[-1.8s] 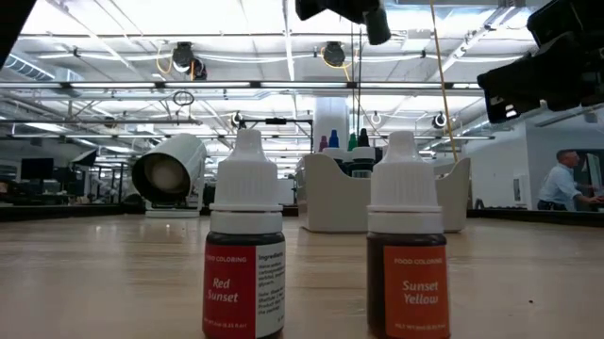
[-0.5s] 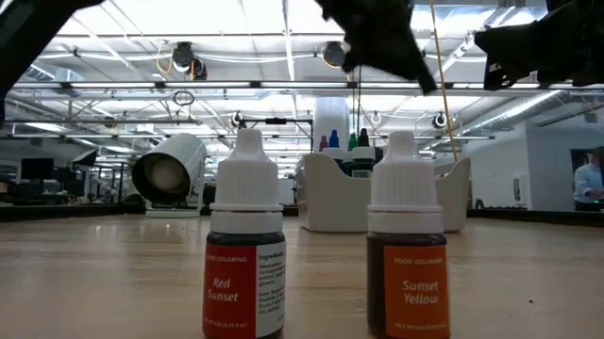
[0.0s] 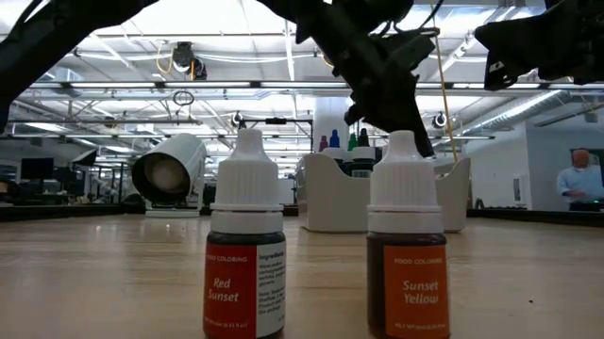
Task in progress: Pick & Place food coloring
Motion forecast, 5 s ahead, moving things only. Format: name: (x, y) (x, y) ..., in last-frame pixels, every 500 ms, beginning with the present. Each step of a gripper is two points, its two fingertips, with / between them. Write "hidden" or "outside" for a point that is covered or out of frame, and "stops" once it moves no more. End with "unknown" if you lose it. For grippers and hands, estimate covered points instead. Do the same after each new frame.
robot's left gripper: (421, 145)/(426, 142) (420, 174)/(426, 173) (417, 189)/(422, 188) (424, 184)/(431, 183) (428, 103)/(435, 91) outside (148, 6)/(147, 5) (173, 56)/(172, 55) (192, 77)/(191, 77) stops
robot's right gripper: (484, 68)/(484, 68) (484, 70)/(484, 70) (484, 73)/(484, 73) (484, 73)/(484, 73) (484, 68)/(484, 68) (485, 93)/(485, 93) (485, 93)/(485, 93) (496, 90)/(496, 90) (484, 14)/(484, 14) (325, 42)/(299, 57) (424, 177)/(353, 162)

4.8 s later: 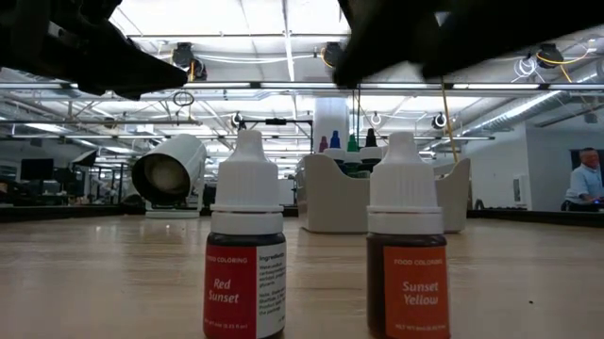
blue food coloring bottle: hidden hidden hidden hidden hidden hidden (404, 227) (373, 152) (394, 59) (411, 147) hidden
robot's left gripper: (188, 77)/(186, 75) (198, 74)/(196, 72) (197, 73)/(194, 70) (196, 75)/(194, 73) (196, 78)/(194, 76) (196, 78)/(194, 76) (196, 78)/(194, 76) (202, 83)/(201, 81) (207, 83)/(205, 81) (207, 77)/(206, 75) (207, 73)/(205, 71)
robot's right gripper: (375, 111)/(321, 110) (441, 211)/(365, 187) (416, 152)/(328, 134) (401, 105)/(308, 106) (372, 200)/(287, 183) (381, 241)/(321, 225) (387, 255)/(338, 242) (352, 176)/(332, 175) (392, 73)/(389, 73) (413, 170)/(411, 169) (411, 191)/(410, 190)

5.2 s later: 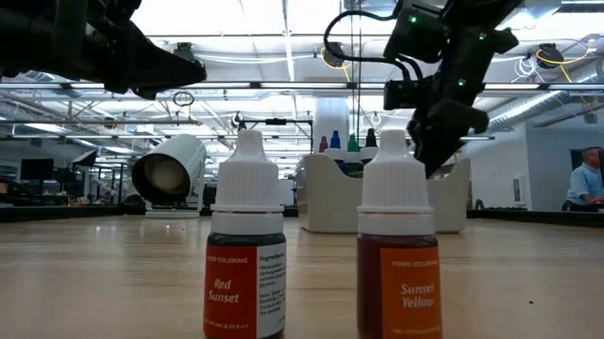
white plastic caddy: (383, 196) (403, 197) stops
robot's left gripper: (206, 73)/(205, 71) (207, 72)/(205, 70) (206, 72)/(204, 70) (210, 48)/(209, 47) (226, 69)/(225, 67) (235, 39)/(227, 34) (272, 47)/outside (249, 155)/(168, 114) (266, 181)/(187, 140) (295, 230)/(200, 222) (287, 237)/(200, 234)
robot's right gripper: (416, 196)/(415, 195) (425, 211)/(425, 210) (424, 187)/(423, 186) (444, 38)/(444, 38) (457, 69)/(457, 69) (462, 99)/(462, 99) (464, 106)/(463, 106) stops

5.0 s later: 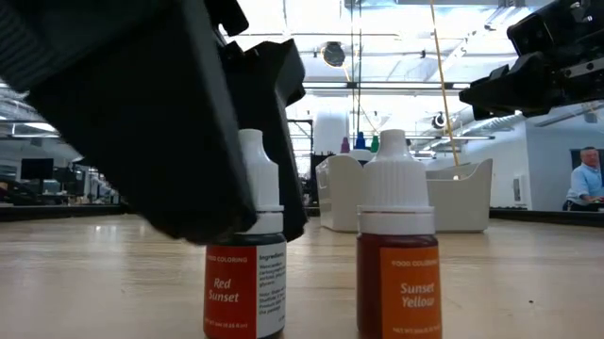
red food coloring bottle: (245, 239) (239, 242) (243, 244) (240, 243) (242, 238) (309, 157) (437, 30) (437, 94) (415, 126) (446, 138) (459, 158)
robot's left gripper: (291, 235)/(204, 230) (232, 257)/(175, 258) (277, 195)/(237, 169) (253, 212)/(207, 197) (271, 198)/(250, 190) (351, 25)/(345, 3) (444, 16)/(445, 12) (440, 85)/(441, 85) (422, 122)/(422, 123) (462, 106)/(463, 106) (463, 153)/(465, 155)
robot's right gripper: (463, 107)/(463, 107) (463, 106)/(463, 106) (463, 106)/(463, 106) (463, 106)/(463, 106) (463, 106)/(463, 106) (463, 106)/(463, 106) (477, 100)/(477, 100) (488, 52)/(487, 52) stops

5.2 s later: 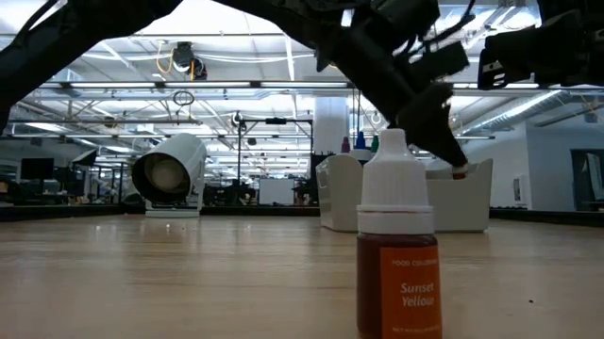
robot's left gripper: (465, 164)/(467, 165) (464, 170)/(467, 172) (467, 135)/(471, 136) outside outside (162, 34)/(162, 34) (153, 87)/(153, 87) (160, 100)/(160, 100) (157, 116)/(155, 113) (160, 106)/(157, 104) (160, 107)/(157, 105)
robot's right gripper: (491, 52)/(491, 52) (491, 52)/(491, 52) (491, 51)/(491, 51) (490, 56)/(490, 56) (487, 50)/(487, 50) (458, 31)/(458, 31) (406, 41)/(406, 41) outside (374, 78)/(329, 100) (400, 184)/(305, 190) (375, 302)/(305, 274)

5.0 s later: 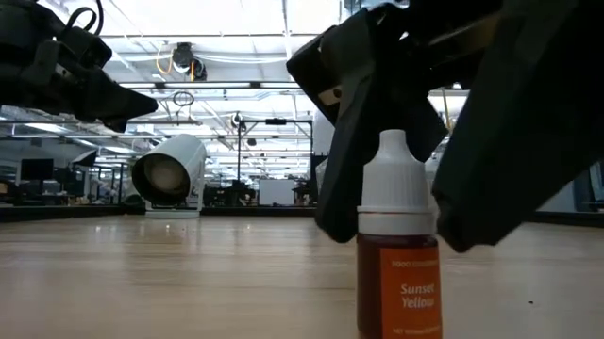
sunset yellow food coloring bottle: (397, 242) (400, 205) (391, 66) (420, 130) (436, 168) hidden hidden hidden hidden hidden hidden
white plastic caddy: (404, 197) (404, 197) (404, 197) (404, 197) (404, 197) (411, 197) (416, 197) stops
robot's left gripper: (160, 107)/(157, 105) (159, 108)/(157, 106) (160, 107)/(157, 104) (160, 107)/(157, 105) (161, 103)/(158, 101) (161, 102)/(158, 100) (162, 100)/(160, 98) (162, 98)/(160, 95) (162, 90)/(161, 89) (162, 90)/(162, 90) (157, 74)/(157, 74)
robot's right gripper: (375, 302)/(305, 274) (364, 280)/(340, 272) (372, 50)/(366, 51) (418, 141)/(417, 141) (438, 183)/(437, 183) (435, 199)/(434, 199) (436, 200)/(434, 199) (428, 166)/(427, 166) (462, 47)/(461, 48) (476, 81)/(476, 81) (474, 103)/(474, 103)

